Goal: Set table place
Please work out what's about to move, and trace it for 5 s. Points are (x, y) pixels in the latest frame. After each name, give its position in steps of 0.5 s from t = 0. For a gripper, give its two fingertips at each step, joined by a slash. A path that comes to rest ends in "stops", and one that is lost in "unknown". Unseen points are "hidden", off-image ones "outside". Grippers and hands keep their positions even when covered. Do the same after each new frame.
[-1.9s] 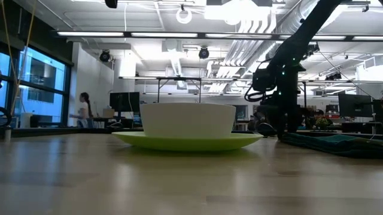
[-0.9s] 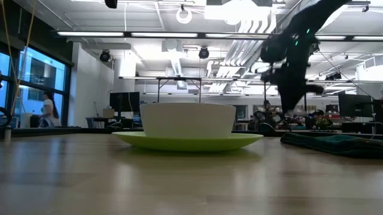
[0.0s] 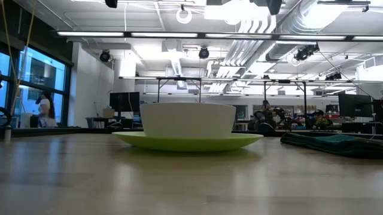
white-handled fork: hidden hidden hidden hidden (267, 35) (283, 65) (292, 96) (292, 116) (292, 132) (292, 145) (294, 148)
robot's right gripper: outside outside outside outside (258, 22)/(258, 22) (283, 72)/(283, 72) (290, 98)/(290, 98) (289, 127)/(289, 127) (290, 141)/(290, 141) (289, 146)/(291, 147) (285, 145)/(294, 148)

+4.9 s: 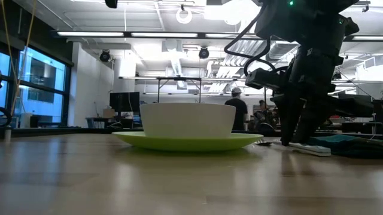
robot's right gripper: (286, 145)/(294, 148) (283, 136)/(297, 141) (290, 101)/(301, 106) (272, 39)/(277, 48) outside/(275, 11) outside outside outside outside outside outside

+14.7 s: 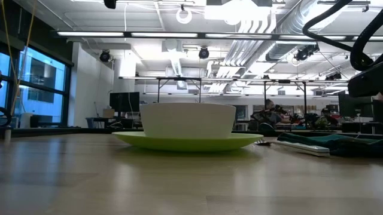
brown-handled spoon: hidden hidden hidden (334, 25) (298, 22) (275, 13) (270, 12) (252, 49) (237, 82) (233, 93) (229, 105)
robot's right gripper: outside outside outside outside (286, 25)/(286, 25) (261, 5)/(261, 5) (259, 2)/(259, 2) (249, 59)/(249, 59) (233, 90)/(233, 90) (232, 104)/(232, 104) (229, 104)/(228, 105)

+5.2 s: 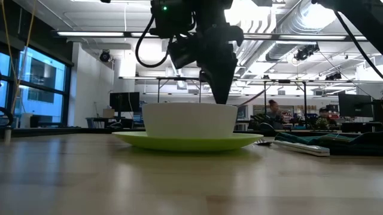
robot's right gripper: (226, 104)/(225, 105) (238, 73)/(236, 75) (312, 65)/(311, 68) (300, 80)/(300, 80) (328, 139)/(328, 139) (356, 148)/(356, 148) (363, 130)/(363, 130) (261, 9)/(261, 9) outside stops

